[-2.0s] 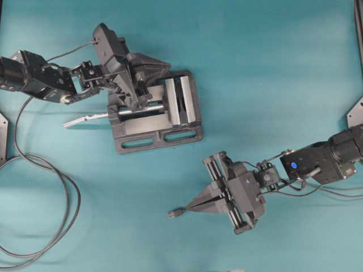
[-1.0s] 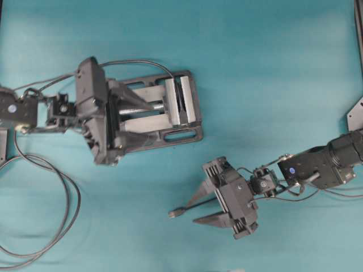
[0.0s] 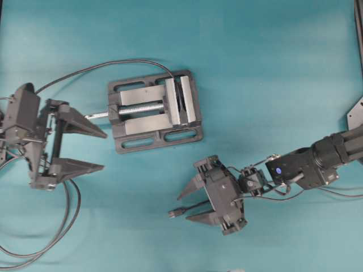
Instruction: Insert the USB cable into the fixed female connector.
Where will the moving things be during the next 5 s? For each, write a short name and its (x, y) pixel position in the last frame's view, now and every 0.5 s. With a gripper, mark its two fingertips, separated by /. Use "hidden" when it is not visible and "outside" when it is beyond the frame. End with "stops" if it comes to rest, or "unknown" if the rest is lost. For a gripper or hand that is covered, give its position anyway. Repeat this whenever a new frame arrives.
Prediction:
black USB cable plug: (176, 212) (176, 212) (176, 212) (176, 212) (176, 212) (176, 212) (176, 212) (178, 210) (179, 204) (176, 173) (175, 161)
robot's left gripper: (110, 132)/(106, 173) (74, 128)/(67, 169) (67, 129)/(59, 170) (63, 130)/(55, 169) (63, 130)/(55, 170) (63, 130)/(55, 170) (58, 131)/(50, 169) (53, 131)/(45, 169) stops
robot's right gripper: (190, 223)/(179, 198) (186, 218)/(178, 198) (187, 224)/(179, 204) (183, 226)/(175, 206) (187, 224)/(179, 204) (187, 222)/(180, 203) (186, 218)/(183, 209) (185, 216)/(182, 206) (181, 206)/(180, 197) (178, 177)/(180, 168) (176, 158)/(182, 151)

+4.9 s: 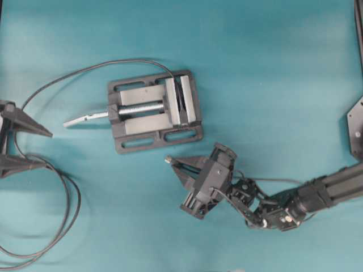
black USB cable plug: (172, 162) (185, 157) (194, 151) (191, 145) (188, 139) (186, 136) (186, 136) (186, 133) stops
robot's right gripper: (173, 166)/(177, 157) (185, 161)/(193, 155) (192, 155)/(201, 151) (190, 149)/(199, 145) (186, 142)/(195, 139) (184, 140)/(193, 138) (184, 141)/(194, 138) (184, 137)/(194, 135) stops

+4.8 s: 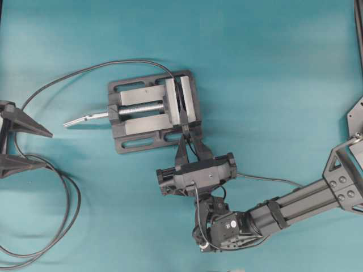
robot's right gripper: (184, 134)/(194, 132) (183, 135)/(193, 133) (183, 134)/(193, 133) (185, 132)/(194, 130) (183, 130)/(193, 128) (183, 122)/(193, 120) (185, 117)/(195, 115) (184, 116)/(194, 114) (180, 117)/(190, 115) (177, 118)/(187, 116) (175, 119)/(185, 117)

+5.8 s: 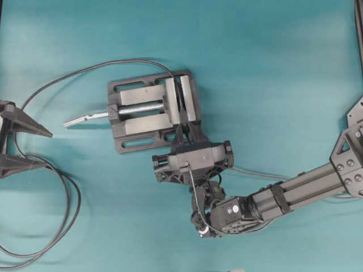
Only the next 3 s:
robot's right gripper: (171, 123)/(184, 120) (171, 136)/(184, 131) (170, 143)/(186, 137) (186, 140)/(208, 132) (211, 145)/(231, 135) (229, 142)/(246, 126) (260, 125)/(271, 107)

